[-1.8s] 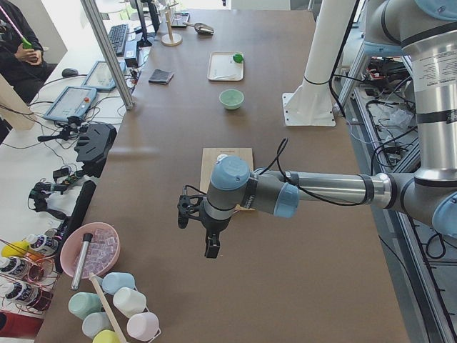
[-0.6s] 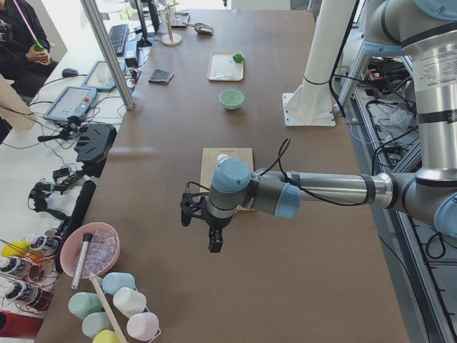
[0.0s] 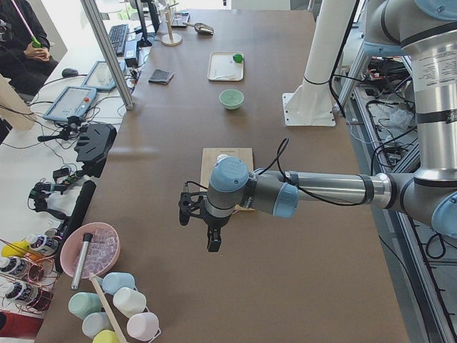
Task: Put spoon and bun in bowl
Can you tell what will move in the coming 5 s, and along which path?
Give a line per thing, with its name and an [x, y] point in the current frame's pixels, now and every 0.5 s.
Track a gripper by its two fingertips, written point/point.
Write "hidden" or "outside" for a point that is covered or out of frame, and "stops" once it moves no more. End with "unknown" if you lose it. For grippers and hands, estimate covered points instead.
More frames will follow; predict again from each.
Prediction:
robot's left gripper: [210, 247]/[210, 221] [207, 244]/[208, 218] [208, 244]/[208, 218] [207, 243]/[208, 217] [206, 242]/[207, 216] [203, 237]/[205, 212] [183, 214]/[189, 191] [171, 188]/[181, 168] [169, 171]/[180, 153] [178, 169]/[190, 152] [187, 164]/[198, 148]
robot's right gripper: [226, 8]/[227, 1] [226, 8]/[228, 2] [227, 8]/[229, 2] [227, 8]/[229, 2] [227, 8]/[228, 2] [224, 10]/[226, 4] [220, 14]/[218, 8] [217, 25]/[214, 20] [217, 44]/[213, 38] [223, 62]/[220, 56] [223, 69]/[220, 63]

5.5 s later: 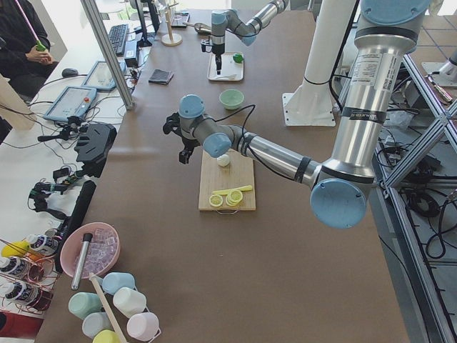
white spoon: [225, 76] [225, 76] [225, 76] [225, 76] [225, 76] [223, 73] [222, 69] [220, 65] [219, 69] [218, 72] [218, 75]
robot's left gripper: [187, 162]/[198, 146] [186, 161]/[198, 145] [186, 160]/[198, 144] [186, 159]/[198, 143] [186, 159]/[198, 143] [186, 157]/[197, 142] [187, 152]/[199, 137] [202, 151]/[213, 137] [210, 160]/[222, 148] [217, 163]/[228, 151] [219, 166]/[230, 155]
robot's right gripper: [218, 75]/[218, 71] [220, 78]/[220, 74] [223, 80]/[222, 76] [223, 80]/[222, 77] [223, 79]/[223, 78] [222, 77]/[222, 76] [218, 69]/[218, 68] [215, 67]/[216, 66] [214, 69]/[215, 68] [212, 72]/[213, 72] [212, 76]/[212, 75]

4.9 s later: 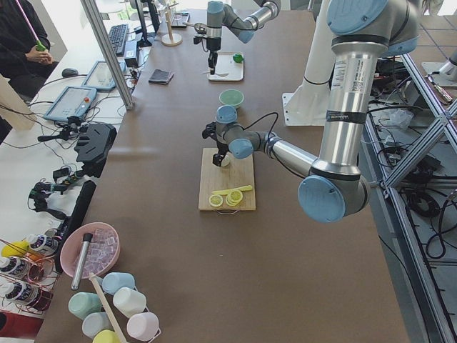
white spoon: [217, 74] [219, 77] [220, 79] hidden hidden [225, 99] stops
white round bun: [224, 160] hidden hidden hidden hidden hidden hidden hidden hidden [233, 96] [233, 96]
robot's left gripper: [219, 165]/[230, 153] [220, 166]/[228, 158] [217, 150]/[220, 147] [210, 119]/[212, 115] [209, 109]/[210, 106] [216, 99]/[217, 96] [225, 95]/[226, 92] [228, 96]/[229, 94] [228, 97]/[233, 86] [225, 99]/[231, 86] [200, 113]/[208, 100]
robot's right gripper: [212, 75]/[212, 75] [213, 78]/[214, 77] [215, 82]/[215, 81] [219, 94]/[219, 93] [223, 96]/[223, 95] [219, 85]/[222, 80] [210, 66]/[212, 61] [207, 59]/[209, 54] [205, 50]/[207, 45] [207, 44]/[207, 38] [209, 29]/[209, 23]

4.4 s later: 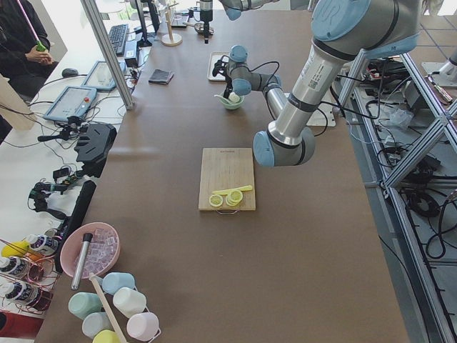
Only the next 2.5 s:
robot's left gripper: [226, 98]/[232, 86] [203, 110]/[212, 97] [181, 138]/[189, 123] [168, 177]/[177, 159] [178, 223]/[185, 200] [193, 243]/[198, 217]
robot's right gripper: [207, 45]/[207, 39] [209, 31]/[208, 25] [214, 22]/[214, 16] [217, 14]/[217, 7] [222, 13]/[222, 7] [222, 13]/[222, 7]

